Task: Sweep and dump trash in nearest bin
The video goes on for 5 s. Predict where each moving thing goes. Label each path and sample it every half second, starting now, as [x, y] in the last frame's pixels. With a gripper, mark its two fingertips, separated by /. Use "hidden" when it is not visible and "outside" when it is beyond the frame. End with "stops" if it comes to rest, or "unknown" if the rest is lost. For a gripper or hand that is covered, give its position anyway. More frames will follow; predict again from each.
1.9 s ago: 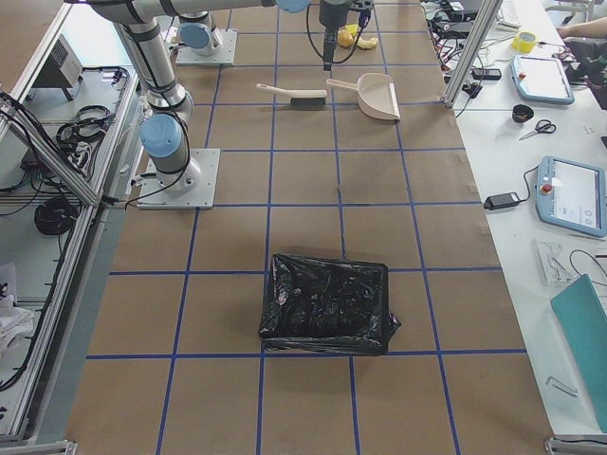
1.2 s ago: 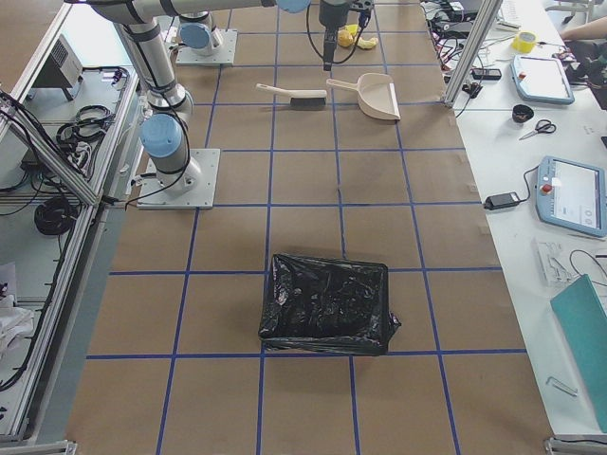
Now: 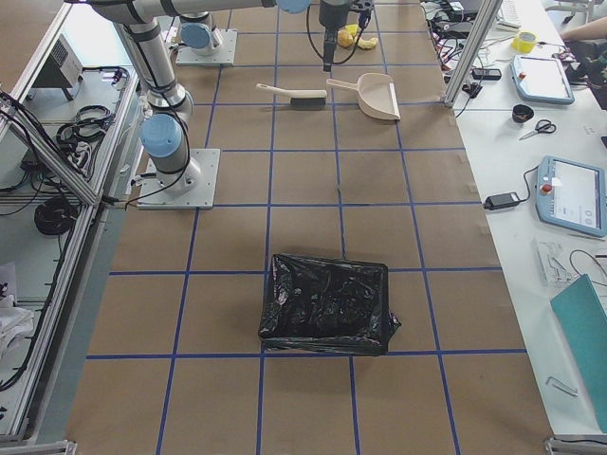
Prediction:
robot's left gripper: outside outside outside/[348, 5] [356, 6]/[357, 19] [366, 20]/[366, 33] [373, 35]/[373, 48] [366, 53]/[366, 67] [352, 70]/[352, 84] [346, 77]/[347, 91] [343, 83]/[343, 94] [339, 88]/[338, 95]
robot's right gripper: [330, 52]/[327, 71] [328, 53]/[325, 72] [328, 54]/[325, 73] [320, 49]/[317, 66] [298, 54]/[295, 69] [287, 69]/[283, 83] [279, 75]/[276, 89] [277, 84]/[275, 97] [273, 88]/[271, 100] stops

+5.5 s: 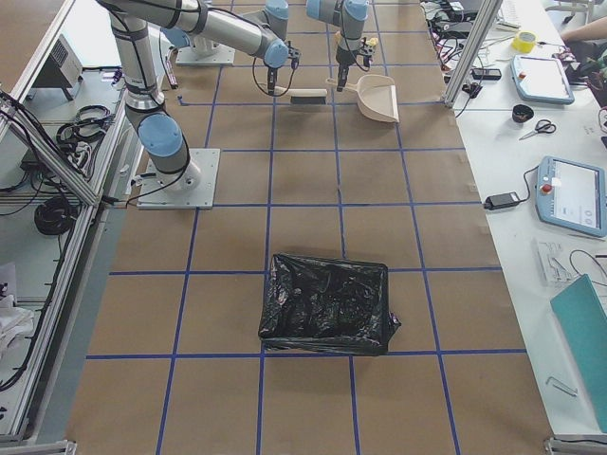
cream hand brush with black bristles: [300, 94] [300, 93] [301, 91] [301, 89] [302, 88] [307, 84] [320, 78] [334, 72] [337, 64] [338, 56] [340, 49]
beige dustpan: [374, 96] [377, 87] [384, 68] [381, 51] [375, 35] [369, 21] [361, 13] [354, 4] [355, 5] [357, 7] [358, 9]
robot's left gripper: [339, 87]/[339, 92] [344, 73]/[343, 79] [349, 52]/[347, 57] [351, 36]/[347, 40] [352, 12]/[346, 15] outside outside outside outside outside outside
robot's right gripper: [271, 92]/[271, 96] [271, 90]/[271, 94] [272, 88]/[271, 92] [270, 87]/[269, 91] [270, 86]/[269, 90] [275, 79]/[274, 83] [288, 71]/[286, 75] [309, 60]/[306, 63] [318, 53]/[315, 56] [319, 41]/[315, 44] [317, 31]/[314, 34]

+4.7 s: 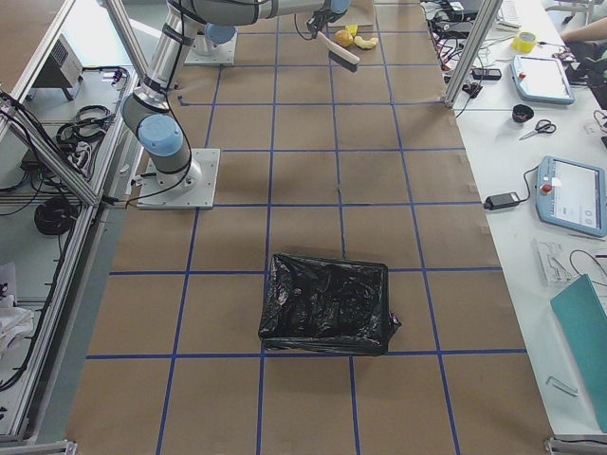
cream hand brush with black bristles: [339, 52] [340, 48] [342, 43] [344, 37] [346, 31] [349, 27] [351, 23] [358, 31] [366, 41] [363, 32] [360, 26]
pale curved croissant: [365, 43] [365, 43] [365, 43] [367, 42] [370, 40] [370, 39] [370, 39] [370, 39] [370, 39] [370, 33] [370, 29]
robot's right gripper: [318, 37]/[314, 40] [317, 29]/[313, 32] [318, 28]/[315, 31] [319, 27]/[316, 31] [314, 22]/[313, 27] [311, 21]/[312, 26] [315, 17]/[315, 22] [332, 22]/[329, 26] [342, 27]/[339, 31] [335, 23]/[333, 28] [325, 17]/[325, 22]

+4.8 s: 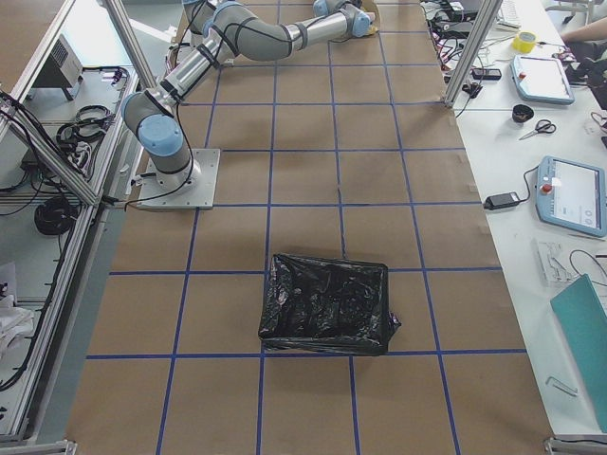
cream hand brush with black bristles: [360, 27] [360, 25] [361, 28] [364, 33] [360, 25] [354, 28] [347, 42] [341, 56] [331, 69] [322, 83] [317, 98]
robot's right gripper: [327, 18]/[327, 24] [325, 15]/[325, 20] [331, 18]/[330, 23] [335, 24]/[333, 29] [328, 23]/[328, 29] [324, 21]/[324, 26] [335, 25]/[334, 30] [321, 45]/[320, 50] [302, 63]/[301, 67] [293, 77]/[292, 81] [285, 91]/[284, 96]

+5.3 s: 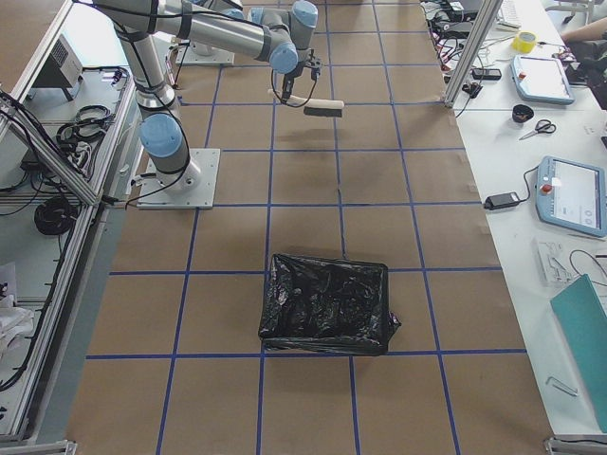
cream hand brush with black bristles: [314, 105] [313, 119] [312, 122] [309, 106] [306, 91] [302, 94] stops
robot's right gripper: [283, 100]/[283, 104] [284, 117]/[283, 122] [276, 125]/[276, 129] [272, 104]/[271, 109] [277, 89]/[277, 94] [272, 93]/[272, 97] [271, 93]/[271, 98] [278, 81]/[277, 96] [300, 58]/[300, 72] [311, 42]/[311, 58] [317, 44]/[316, 61]

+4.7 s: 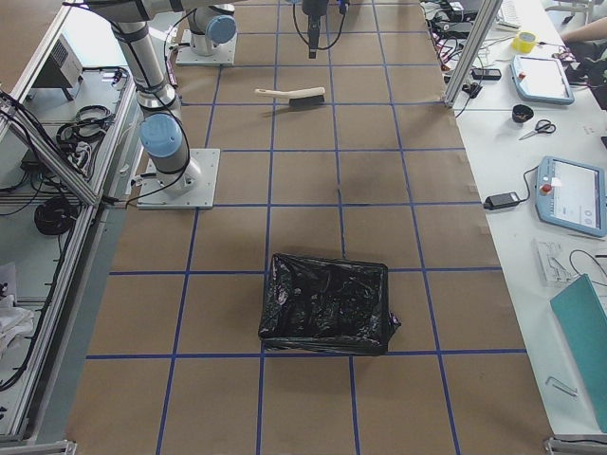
beige dustpan: hidden hidden [413, 1] [410, 16] [406, 31] [402, 46] [396, 61] [391, 76] [386, 84] [383, 88] [381, 90]
robot's left gripper: outside outside outside outside/[377, 4] [373, 20]/[372, 25] [359, 41]/[357, 45] [353, 54]/[351, 58] [354, 63]/[353, 68] [352, 73]/[351, 78] [350, 76]/[349, 81] [348, 78]/[347, 83]
robot's right gripper: [314, 44]/[313, 60] [321, 43]/[320, 61] [327, 49]/[326, 68] [324, 51]/[323, 69] stops

